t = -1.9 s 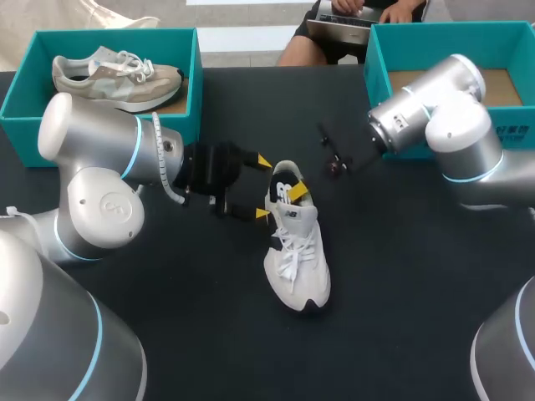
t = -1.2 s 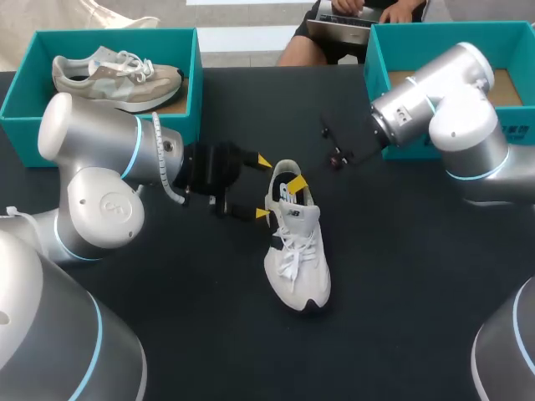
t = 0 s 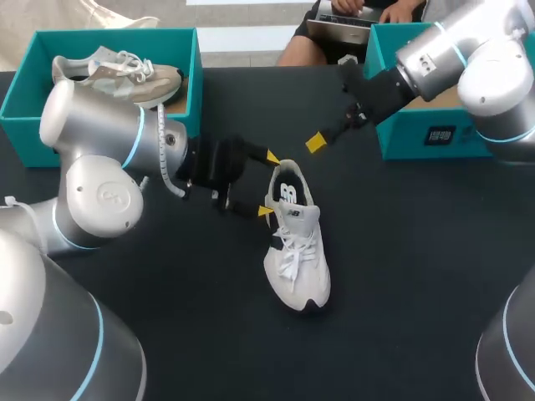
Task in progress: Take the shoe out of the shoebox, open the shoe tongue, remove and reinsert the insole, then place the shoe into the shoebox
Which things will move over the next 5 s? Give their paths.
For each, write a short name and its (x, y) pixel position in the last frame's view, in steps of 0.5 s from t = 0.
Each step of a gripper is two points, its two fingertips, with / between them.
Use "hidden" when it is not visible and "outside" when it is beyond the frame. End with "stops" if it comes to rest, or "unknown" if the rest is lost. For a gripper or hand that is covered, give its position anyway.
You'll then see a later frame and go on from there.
robot's left gripper: (276, 171)/(271, 212) (243, 138)/(231, 180) (210, 109)/(195, 151) stops
robot's right gripper: (309, 152)/(309, 152) (306, 152)/(306, 152) (310, 153)/(310, 153) (295, 169)/(295, 169) (294, 169)/(294, 169) (292, 181)/(292, 181) (295, 205)/(295, 205) (291, 209)/(291, 209) (280, 199)/(280, 199) (285, 207)/(285, 207) (291, 203)/(291, 203)

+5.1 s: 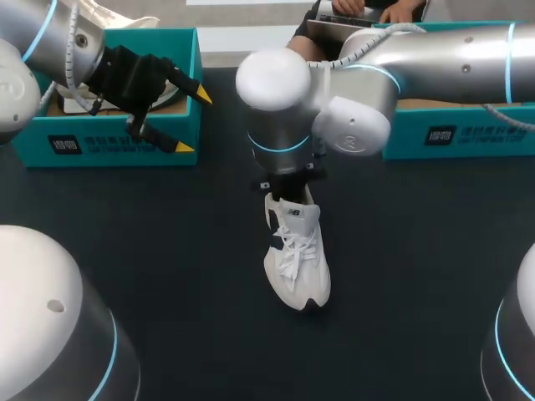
robot's right gripper: (291, 207)/(291, 207) (293, 211)/(293, 211) (288, 223)/(302, 222) (263, 215)/(307, 211) (270, 214)/(315, 210) (269, 207)/(318, 204) (285, 229)/(304, 229) (291, 211)/(305, 210) (290, 206)/(301, 205) (294, 201)/(304, 201) (294, 206)/(302, 206)

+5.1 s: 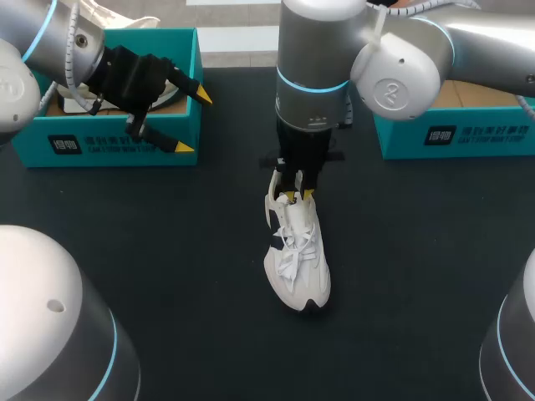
white sneaker: (296, 239) (296, 239) (296, 239) (296, 239) (296, 239) (296, 239) (294, 236) (296, 207) (339, 139) (359, 112) (394, 93)
robot's right gripper: (293, 203)/(301, 202) (291, 207)/(300, 206) (277, 188)/(306, 169) (280, 182)/(302, 149) (295, 184)/(296, 151) (293, 186)/(291, 165) (290, 189)/(290, 177) (297, 155)/(297, 150) (321, 71)/(320, 65) (331, 55)/(330, 49) (375, 30)/(375, 25)

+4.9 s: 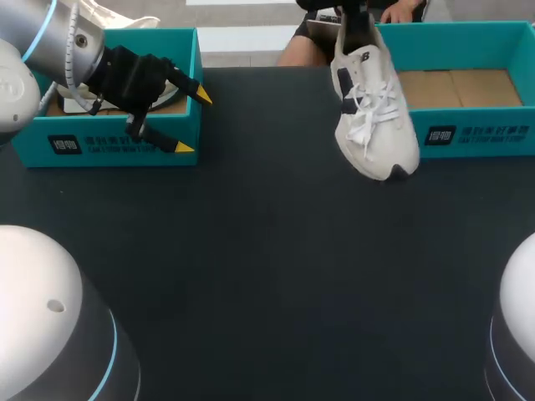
white sneaker: (374, 99) (474, 71) (498, 68) (519, 67) (520, 61) (495, 45) (478, 38) (474, 49) (470, 62) (466, 84) (466, 104)
robot's right gripper: (359, 37)/(358, 32) (453, 14)/(453, 9) (464, 13)/(464, 8) outside outside outside outside outside outside outside outside

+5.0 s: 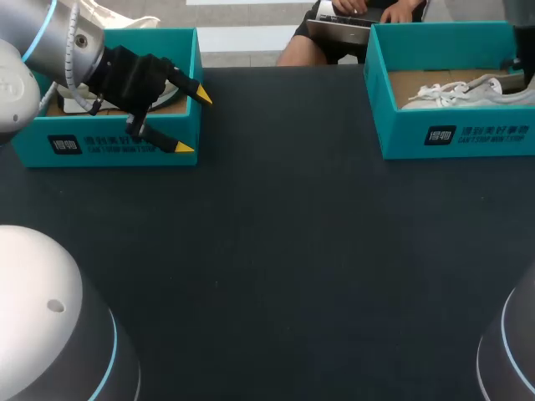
robot's left gripper: (207, 110)/(192, 152) (207, 110)/(192, 152) (207, 110)/(192, 152) (207, 110)/(192, 152) (207, 110)/(192, 152) (183, 79)/(157, 118) (167, 79)/(131, 103) (158, 75)/(117, 82) (109, 61)/(66, 56) (72, 60)/(29, 53) (73, 63)/(32, 58)
robot's right gripper: outside (533, 115)/outside (525, 120)/outside (515, 99)/outside (505, 74)/outside stops

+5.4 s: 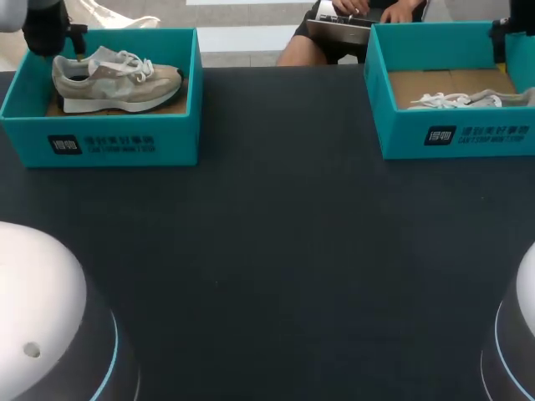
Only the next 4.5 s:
beige sneaker: (117, 82) (117, 82) (117, 82) (119, 74) (104, 34) (92, 2) (95, 8) (124, 43) (187, 105) (227, 140)
robot's left gripper: (78, 62)/(46, 60) (66, 68)/(47, 68) (64, 81)/(47, 80) (61, 78)/(56, 78) (50, 40)/(44, 40) (36, 13)/(30, 13) (36, 19)/(29, 19) (48, 46)/(41, 46) (115, 100)/(108, 99) (155, 140)/(149, 138)

